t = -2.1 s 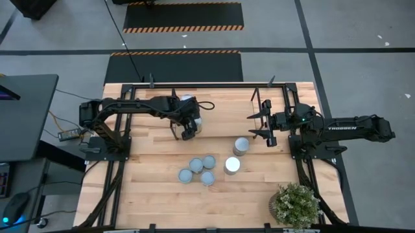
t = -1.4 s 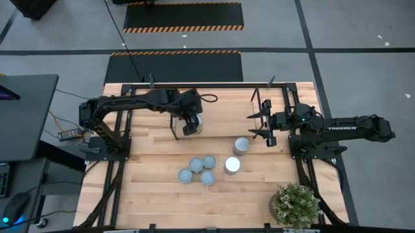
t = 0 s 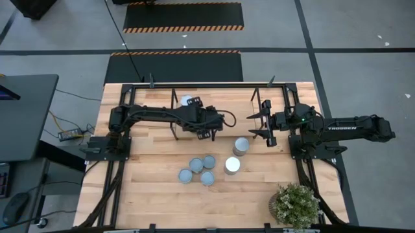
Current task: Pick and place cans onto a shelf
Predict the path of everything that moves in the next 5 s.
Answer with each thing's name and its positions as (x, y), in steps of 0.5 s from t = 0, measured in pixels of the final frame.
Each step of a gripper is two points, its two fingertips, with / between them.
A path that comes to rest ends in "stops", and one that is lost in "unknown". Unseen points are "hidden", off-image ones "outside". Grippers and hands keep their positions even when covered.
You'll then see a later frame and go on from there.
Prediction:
robot's left gripper: (199, 108)/(204, 122) (192, 108)/(197, 123) (189, 108)/(193, 122) (195, 113)/(199, 129) (203, 116)/(208, 133) (205, 121)/(209, 139) (197, 114)/(201, 133) (183, 115)/(188, 133) (171, 113)/(176, 130) stops
robot's right gripper: (248, 130)/(247, 118) (248, 130)/(247, 118) (248, 130)/(247, 118) (248, 131)/(246, 119) (248, 134)/(246, 121) (242, 134)/(240, 122) (225, 131)/(225, 119) (218, 135)/(218, 124) (227, 144)/(227, 132) (234, 149)/(234, 132) (237, 153)/(235, 136)

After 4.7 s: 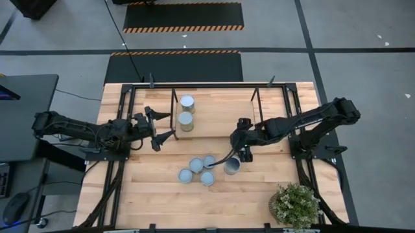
tall metal can: hidden hidden (241, 146) (243, 146) (256, 148) (259, 150) (260, 151) (258, 149) (245, 138) (232, 127) (223, 118)
robot's right gripper: (235, 151)/(234, 133) (238, 153)/(236, 136) (241, 153)/(239, 138) (241, 155)/(239, 139) (244, 157)/(242, 141) (251, 162)/(248, 146) (260, 161)/(257, 146) (262, 160)/(258, 147) (245, 151)/(244, 136) (230, 136)/(229, 122) (226, 123)/(225, 110)

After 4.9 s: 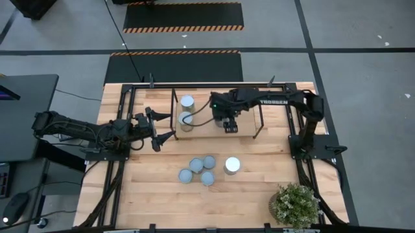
tall metal can: (222, 118) (224, 115) (224, 115) (224, 116) (224, 116) (224, 116) (224, 116) (221, 116) (212, 116) (210, 116) (206, 113)
robot's right gripper: (226, 125)/(225, 112) (225, 121)/(225, 108) (226, 122)/(226, 108) (223, 123)/(223, 109) (218, 121)/(218, 107) (222, 117)/(222, 102) (235, 124)/(236, 109) (227, 124)/(228, 115) (216, 118)/(218, 110) (217, 128)/(218, 120) (209, 124)/(210, 115)

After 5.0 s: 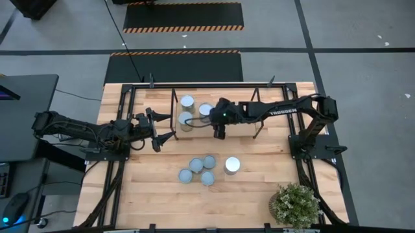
robot's right gripper: (209, 124)/(210, 115) (211, 119)/(213, 110) (211, 118)/(212, 110) (207, 117)/(210, 110) (211, 134)/(212, 126) (222, 164)/(218, 152) (229, 176)/(220, 161) (235, 175)/(224, 161) (237, 172)/(227, 159) (226, 161)/(222, 147) (216, 133)/(220, 120)

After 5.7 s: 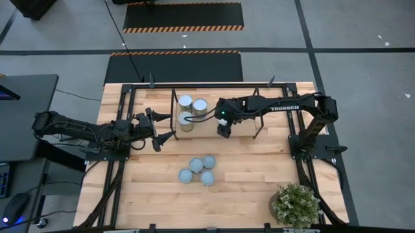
tall metal can: (225, 122) (223, 122) (222, 124) (214, 121) (212, 121) (209, 121) (208, 121) (202, 120) stops
robot's right gripper: (219, 128)/(225, 114) (215, 123)/(221, 108) (236, 124)/(240, 109) (219, 128)/(224, 115) (225, 121)/(230, 108) (217, 128)/(222, 116) (214, 123)/(219, 111) (213, 125)/(218, 112) (207, 121)/(212, 108) (209, 118)/(213, 104) (194, 114)/(196, 100)

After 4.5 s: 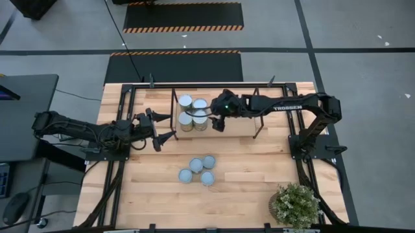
robot's right gripper: (209, 118)/(213, 104) (194, 114)/(196, 100) (183, 104)/(185, 91) (182, 102)/(184, 90) (186, 110)/(187, 99) (185, 106)/(186, 95) (186, 116)/(185, 102) (194, 156)/(189, 140) (192, 174)/(186, 159) (207, 183)/(201, 167) (206, 188)/(204, 172)

